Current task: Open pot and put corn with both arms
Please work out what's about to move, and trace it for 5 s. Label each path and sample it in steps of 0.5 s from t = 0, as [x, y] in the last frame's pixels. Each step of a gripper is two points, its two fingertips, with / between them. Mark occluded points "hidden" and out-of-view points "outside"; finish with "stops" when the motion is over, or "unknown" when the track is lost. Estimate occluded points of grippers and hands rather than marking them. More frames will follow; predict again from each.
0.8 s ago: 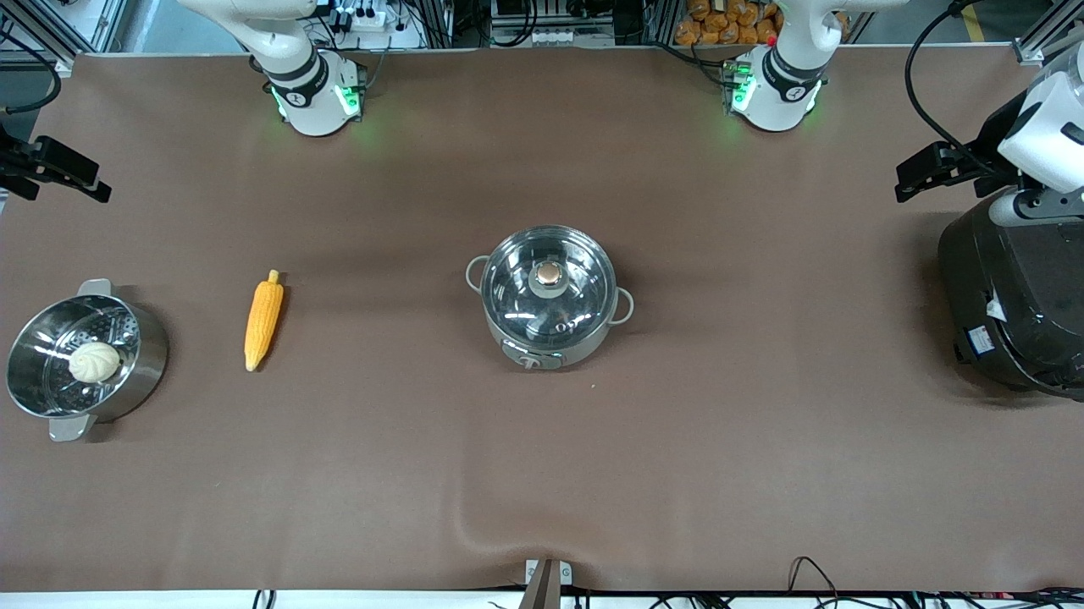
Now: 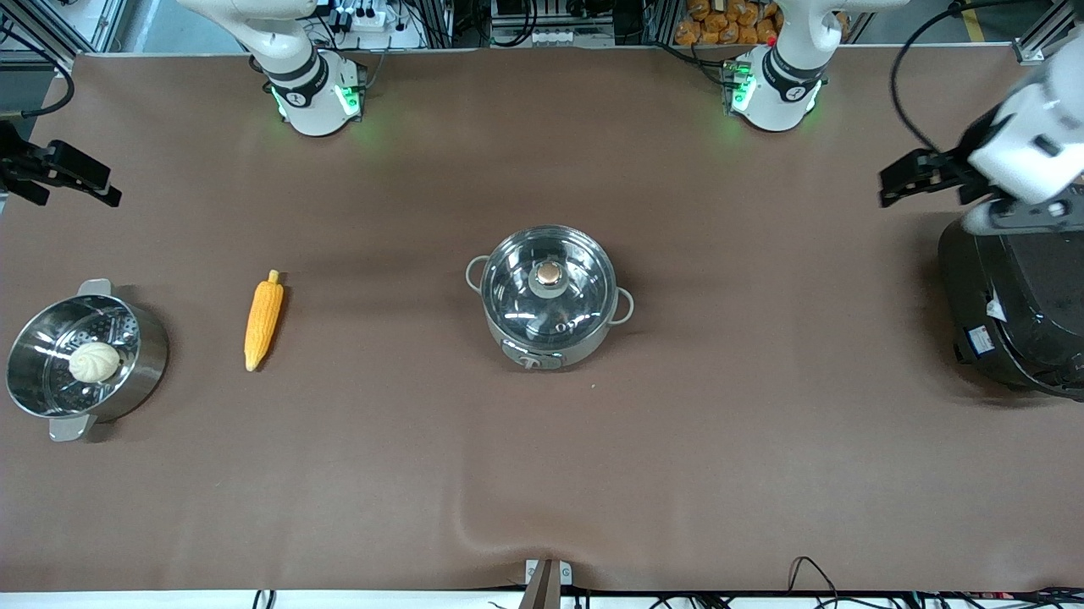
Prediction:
yellow corn cob: [263, 321] [263, 321] [263, 321] [263, 321] [263, 321] [263, 322] [268, 319] [316, 309] [394, 297] [469, 286] [545, 292]
glass pot lid with knob: [549, 286] [549, 286] [549, 286] [549, 286] [549, 286] [549, 286] [549, 286] [549, 287] [603, 292] [734, 304] [788, 325]
robot's left gripper: [881, 202]/[953, 199] [719, 235]/[784, 226] [599, 265]/[655, 248] [548, 278]/[599, 262] [535, 286]/[585, 271] [527, 286]/[573, 272] [529, 283]/[565, 272] [534, 282]/[560, 274] [563, 288]/[591, 278] [740, 302]/[772, 294] [792, 330]/[819, 323]
robot's right gripper: [51, 200]/[118, 201] [68, 225]/[132, 226] [166, 294]/[220, 293] [216, 314]/[261, 315] [236, 324]/[279, 325] [252, 323]/[276, 324] [257, 320]/[274, 320] [316, 310]/[334, 311] [381, 294]/[399, 296] [471, 275]/[490, 275] [540, 283]/[559, 286]

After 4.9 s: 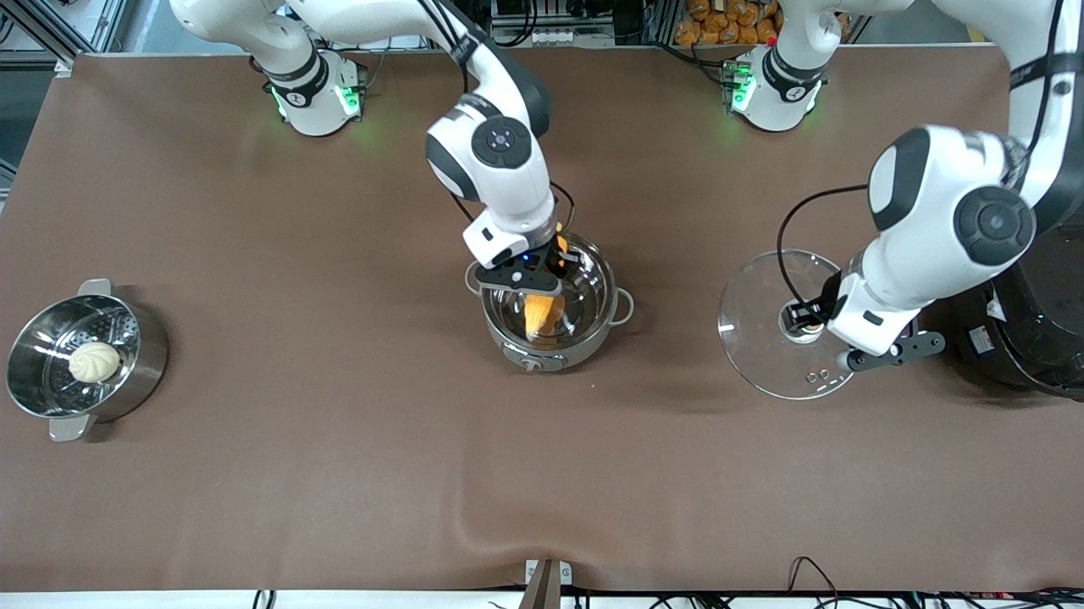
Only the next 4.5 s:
robot's left gripper: [791, 326]/[819, 319] [773, 325]/[796, 319] [769, 325]/[792, 319] [778, 330]/[809, 322] [810, 340]/[860, 328] [872, 287]/[936, 276] [893, 256]/[962, 245] [901, 235]/[974, 225] [914, 230]/[988, 223] [918, 230]/[992, 224]
robot's right gripper: [537, 279]/[556, 281] [520, 280]/[560, 288] [402, 312]/[453, 328] [246, 338]/[302, 344] [109, 258]/[174, 261] [65, 218]/[132, 221] [37, 176]/[108, 180] [56, 195]/[124, 199] [58, 199]/[125, 201] [63, 202]/[130, 204]

